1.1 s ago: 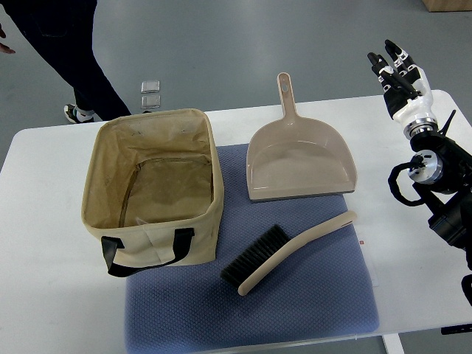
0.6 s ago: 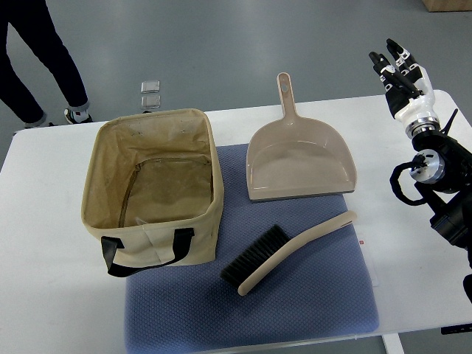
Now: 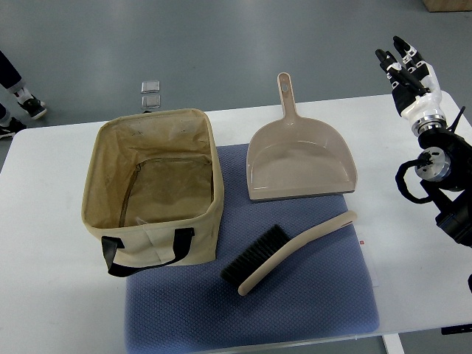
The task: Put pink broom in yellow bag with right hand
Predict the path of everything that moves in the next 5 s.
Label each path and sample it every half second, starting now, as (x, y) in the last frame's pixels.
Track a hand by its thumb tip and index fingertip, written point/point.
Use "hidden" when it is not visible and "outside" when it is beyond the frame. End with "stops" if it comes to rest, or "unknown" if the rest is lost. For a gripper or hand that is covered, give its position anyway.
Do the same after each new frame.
white and black five-fingered robot hand: (389, 69)/(378, 51) (389, 68)/(375, 51) (377, 118)/(356, 98) (365, 168)/(337, 146) (357, 208)/(325, 188) (342, 233)/(312, 215) (335, 239)/(305, 222) (334, 241)/(305, 224) (330, 240)/(304, 226) (325, 234)/(305, 224) (322, 229)/(307, 221)

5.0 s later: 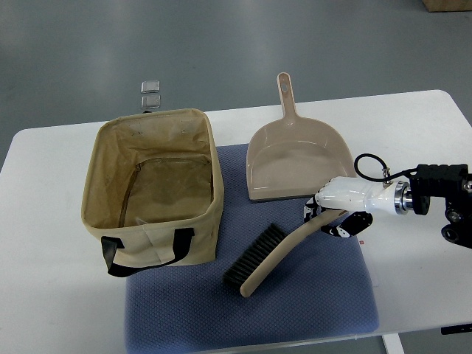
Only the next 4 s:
pink hand broom with black bristles: (281, 250) (306, 202) (324, 129) (273, 82) (201, 102) (174, 146) (167, 191) (170, 192) (172, 193)
white and black five-fingered robot hand: (322, 229)/(307, 221) (347, 176)/(331, 170) (370, 103)/(353, 96) (321, 51)/(304, 43) (243, 66)/(226, 60) (211, 104)/(190, 93) (203, 138)/(174, 119) (266, 85)/(260, 59) (316, 44)/(329, 11)

